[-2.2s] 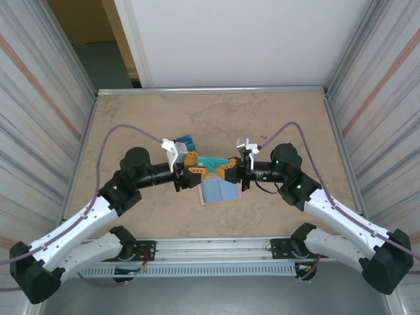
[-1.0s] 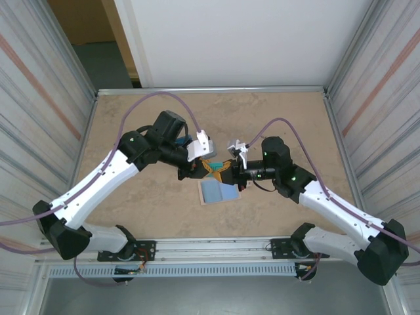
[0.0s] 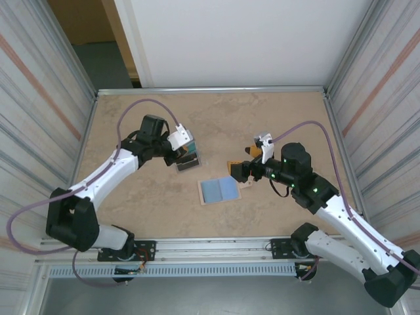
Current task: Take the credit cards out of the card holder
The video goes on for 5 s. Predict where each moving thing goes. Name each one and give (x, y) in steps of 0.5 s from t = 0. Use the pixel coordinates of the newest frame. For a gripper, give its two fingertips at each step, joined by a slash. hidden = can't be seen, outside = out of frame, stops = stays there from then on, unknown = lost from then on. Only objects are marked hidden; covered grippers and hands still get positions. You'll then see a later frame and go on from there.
robot's left gripper: (186, 149)/(186, 149) (184, 150)/(185, 150) (186, 147)/(186, 148) (186, 148)/(187, 149) (184, 144)/(186, 147) (171, 127)/(182, 142) (154, 134)/(178, 146) (140, 151)/(165, 153) (139, 157)/(164, 157) (140, 158)/(164, 158) (143, 159)/(167, 160)
robot's right gripper: (229, 159)/(246, 148) (230, 155)/(249, 146) (230, 155)/(249, 146) (230, 155)/(249, 146) (231, 154)/(250, 146) (228, 158)/(248, 152) (219, 178)/(231, 175) (206, 188)/(215, 185) (205, 193)/(215, 189) (206, 192)/(213, 190) (212, 189)/(215, 188)

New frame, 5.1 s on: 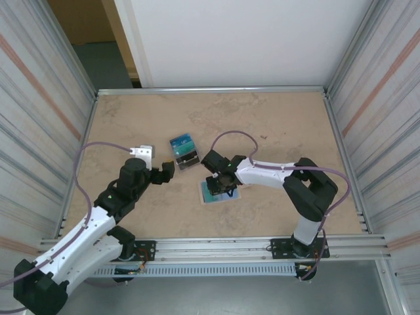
robot's left gripper: (145, 159)/(169, 161) (154, 158)/(178, 164) (172, 163)/(194, 175) (181, 173)/(201, 186) (184, 177)/(204, 189) stops
robot's right gripper: (213, 188)/(216, 187) (226, 183)/(230, 182) (241, 179)/(245, 179) (230, 175)/(235, 175) (216, 183)/(219, 183) (215, 184)/(218, 184) stops

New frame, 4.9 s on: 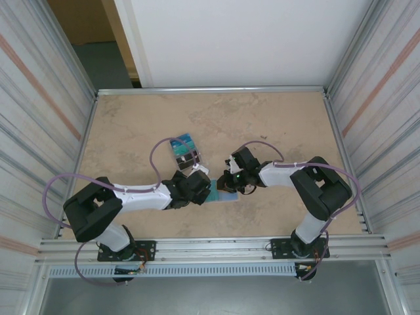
second teal credit card: (210, 190) (209, 190) (209, 190) (211, 189) (214, 188) (216, 188) (218, 188) (217, 188) (217, 186) (224, 185) (230, 184)
robot's left gripper: (183, 177)/(203, 189) (183, 177)/(202, 189) (182, 176)/(202, 189) (183, 177)/(202, 190) (183, 177)/(202, 189) (188, 170)/(208, 183) (191, 171)/(209, 185) (192, 171)/(210, 185) (192, 171)/(210, 185) (192, 170)/(210, 184) (190, 162)/(210, 175)
robot's right gripper: (216, 187)/(217, 187) (214, 185)/(216, 186) (215, 185)/(215, 185) (218, 183)/(218, 183) (221, 183)/(221, 183) (223, 184)/(223, 184) (224, 183)/(225, 183) (222, 182)/(224, 183) (220, 181)/(220, 181) (225, 180)/(226, 180) (234, 177)/(235, 177)

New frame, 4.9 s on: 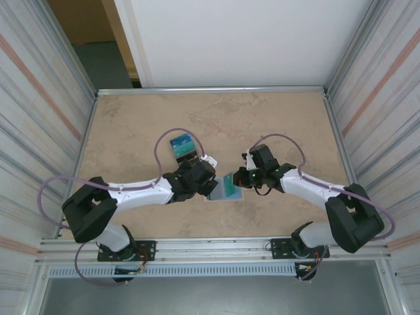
second teal credit card: (230, 185) (230, 178) (221, 175) (219, 181) (215, 180) (208, 170) (208, 165) (211, 165) (210, 167) (212, 171) (214, 175)
robot's left gripper: (191, 165)/(211, 179) (183, 155)/(205, 167) (195, 155)/(207, 171) (211, 170)/(213, 179) (214, 182)/(214, 183) (203, 169)/(203, 170) (199, 159)/(200, 160) (205, 165)/(205, 166) (202, 162)/(204, 169) (198, 151)/(203, 164) (209, 166)/(211, 178)
robot's right gripper: (233, 179)/(234, 179) (233, 173)/(234, 173) (225, 169)/(225, 169) (219, 175)/(219, 175) (218, 178)/(222, 171) (226, 169)/(239, 153) (234, 157)/(249, 150) (220, 164)/(224, 158) (215, 164)/(215, 163) (218, 166)/(218, 166) (217, 172)/(217, 172)

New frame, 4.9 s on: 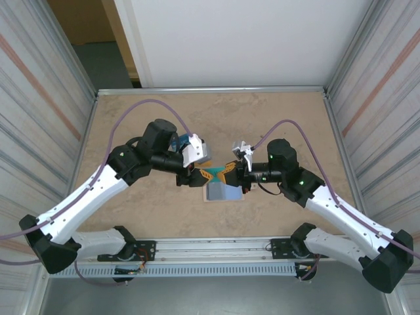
second teal credit card: (214, 175) (214, 177) (211, 174) (200, 163) (188, 149) (186, 148) stops
robot's left gripper: (210, 165)/(211, 177) (211, 171)/(212, 179) (211, 175)/(211, 176) (198, 162)/(198, 163) (187, 151)/(188, 152) (181, 148)/(181, 148) (182, 147)/(182, 148) (184, 145)/(184, 145) (183, 146)/(185, 149) (176, 136)/(179, 141) (146, 131)/(169, 141)
robot's right gripper: (217, 172)/(217, 172) (217, 175)/(217, 174) (215, 181)/(219, 167) (223, 171)/(235, 152) (223, 160)/(241, 148) (228, 158)/(249, 152) (229, 160)/(252, 157) (226, 161)/(250, 158) (223, 162)/(246, 158) (215, 170)/(238, 165) (211, 183)/(227, 179)

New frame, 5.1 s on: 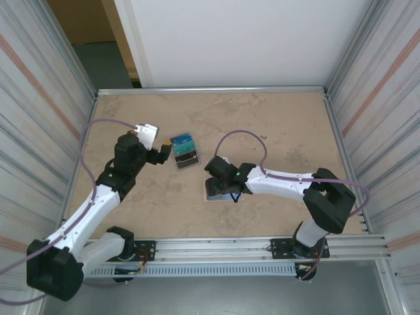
robot's left gripper: (142, 133)/(166, 142) (135, 138)/(160, 142) (135, 138)/(160, 141) (135, 138)/(160, 141) (136, 138)/(161, 141) (139, 139)/(164, 142) (158, 141)/(182, 151) (176, 156)/(198, 169) (177, 172)/(198, 183) (179, 177)/(200, 188) (182, 180)/(202, 191)
robot's right gripper: (211, 185)/(226, 181) (203, 192)/(217, 187) (204, 191)/(216, 187) (209, 193)/(220, 190) (209, 193)/(220, 190) (215, 190)/(219, 189) (228, 185)/(234, 185) (241, 182)/(250, 183) (231, 178)/(237, 179) (221, 184)/(226, 184) (220, 187)/(224, 187)

